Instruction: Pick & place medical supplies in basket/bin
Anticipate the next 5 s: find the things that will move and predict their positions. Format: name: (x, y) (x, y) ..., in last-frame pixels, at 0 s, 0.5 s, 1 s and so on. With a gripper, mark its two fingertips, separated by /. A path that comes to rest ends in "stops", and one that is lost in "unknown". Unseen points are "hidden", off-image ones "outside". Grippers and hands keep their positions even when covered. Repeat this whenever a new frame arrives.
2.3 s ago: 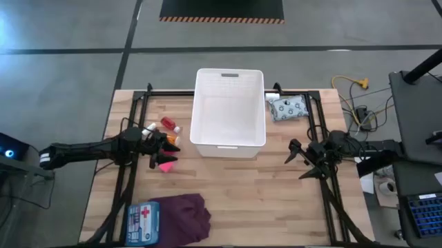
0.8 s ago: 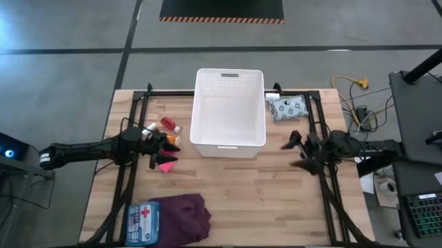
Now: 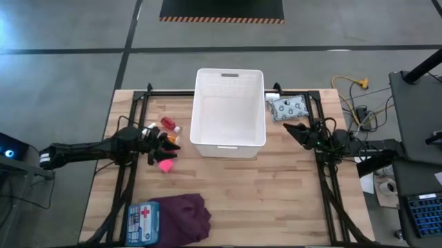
robot's left gripper: (181, 150)/(179, 156) (177, 124)/(175, 123) (170, 110)/(166, 111) (176, 110)/(182, 118) (170, 123)/(173, 135) (171, 129)/(174, 141) (173, 140)/(174, 151) (171, 133)/(169, 144) (177, 126)/(176, 137) (173, 132)/(172, 141) (176, 133)/(176, 139)
robot's right gripper: (286, 129)/(283, 125) (296, 115)/(291, 114) (298, 112)/(292, 112) (289, 119)/(285, 121) (282, 125)/(281, 129) (278, 125)/(284, 123) (269, 127)/(281, 119) (268, 128)/(280, 119) (271, 128)/(283, 120) stops

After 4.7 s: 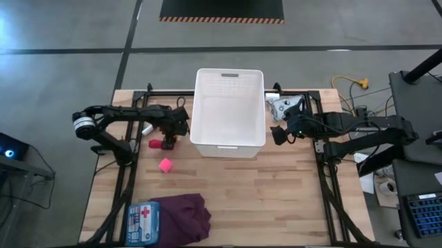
orange pill bottle: (173, 137) (174, 135) (177, 110) (199, 108) (221, 106) (242, 103) (242, 115) stops
robot's left gripper: (173, 134)/(172, 141) (177, 132)/(178, 138) (176, 106)/(181, 112) (207, 88)/(211, 93) (239, 92)/(242, 97) (240, 101)/(244, 106) (236, 96)/(240, 108) (177, 102)/(182, 115) (167, 118)/(170, 130) (171, 118)/(171, 130) (166, 124)/(166, 134)
robot's right gripper: (271, 128)/(283, 120) (273, 127)/(285, 119) (272, 123)/(284, 116) (268, 118)/(281, 111) (278, 111)/(290, 105) (280, 113)/(293, 107) (281, 114)/(293, 107) (280, 117)/(291, 109) (274, 122)/(285, 114) stops

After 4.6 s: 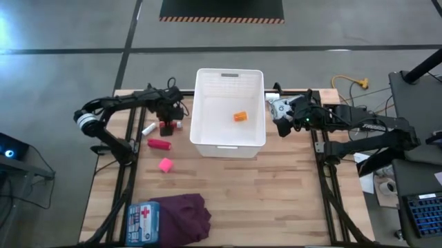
red bottle with white cap: (170, 125) (170, 123) (170, 116) (174, 89) (196, 84) (207, 99) (218, 115) (222, 122) (221, 123) (219, 123) (215, 125)
robot's left gripper: (170, 119)/(170, 131) (166, 125)/(166, 134) (169, 118)/(171, 123) (167, 90)/(171, 95) (204, 92)/(207, 98) (224, 104)/(225, 110) (223, 110)/(225, 118) (224, 101)/(226, 113) (205, 85)/(211, 97) (195, 88)/(201, 97) (198, 86)/(204, 95)
robot's right gripper: (274, 121)/(286, 114) (274, 121)/(286, 114) (274, 120)/(286, 113) (274, 119)/(286, 112) (274, 119)/(286, 112) (275, 120)/(288, 113) (280, 121)/(293, 114) (281, 116)/(294, 106) (271, 96)/(279, 84) (269, 94)/(275, 83) (276, 86)/(284, 76)

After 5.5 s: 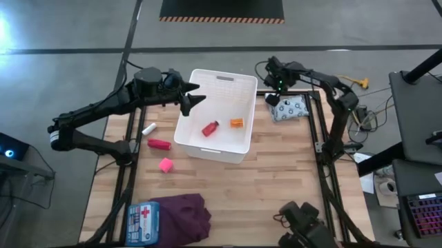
white pill bottle: (272, 97) (269, 97) (268, 99) (266, 100) (262, 99) (259, 100) (262, 96) (255, 75) (228, 90) (222, 103) (222, 104)
robot's left gripper: (199, 86)/(205, 95) (198, 84)/(204, 93) (196, 82)/(203, 91) (196, 82)/(203, 90) (196, 83)/(202, 92) (196, 83)/(202, 92) (195, 83)/(202, 92) (194, 85)/(200, 95) (183, 83)/(190, 93) (184, 84)/(190, 95) (188, 84)/(194, 95)
robot's right gripper: (273, 101)/(280, 91) (267, 103)/(272, 93) (267, 110)/(271, 100) (265, 107)/(269, 100) (260, 105)/(264, 97) (260, 107)/(263, 101) (265, 105)/(268, 101) (252, 83)/(256, 79) (220, 100)/(224, 96) (225, 96)/(233, 83) (273, 102)/(286, 94)

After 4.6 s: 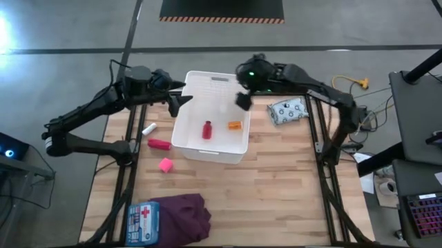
grey patterned wipes pack: (288, 111) (288, 111) (288, 111) (288, 111) (288, 111) (287, 113) (285, 117) (287, 126) stops
robot's left gripper: (185, 84)/(192, 95) (189, 84)/(195, 95) (189, 84)/(195, 95) (189, 83)/(195, 94) (189, 85)/(195, 94) (189, 84)/(195, 95) (189, 84)/(195, 95) (190, 82)/(196, 94) (212, 81)/(213, 94) (248, 83)/(248, 94) (225, 81)/(227, 92)
robot's right gripper: (238, 95)/(246, 81) (278, 107)/(291, 102) (282, 117)/(296, 117) (281, 101)/(294, 99) (286, 99)/(296, 99) (279, 93)/(284, 95) (275, 108)/(277, 109) (277, 130)/(280, 130) (288, 137)/(295, 140) (293, 138)/(301, 141) (288, 123)/(293, 125)

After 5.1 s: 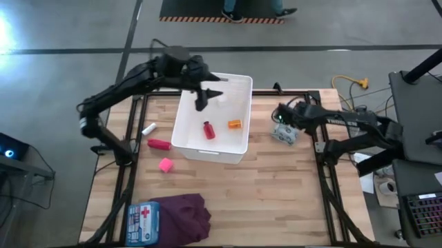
grey patterned wipes pack: (288, 126) (289, 125) (287, 132) (286, 167) (285, 200) (285, 200) (284, 200) (284, 200) (283, 200) (282, 199) (280, 196)
robot's left gripper: (218, 79)/(221, 91) (191, 78)/(196, 90) (183, 76)/(189, 87) (185, 77)/(190, 88) (185, 76)/(190, 87) (192, 81)/(196, 92) (208, 98)/(209, 109) (236, 139)/(236, 147) (253, 173)/(253, 174) (257, 195)/(257, 195) (265, 187)/(265, 187)
robot's right gripper: (290, 119)/(294, 121) (296, 104)/(299, 107) (290, 119)/(294, 120) (290, 148)/(294, 149) (281, 173)/(285, 174) (284, 180)/(291, 179) (306, 212)/(306, 212) (308, 214)/(308, 214) (298, 212)/(299, 212) (290, 212)/(290, 212) (286, 208)/(286, 208)

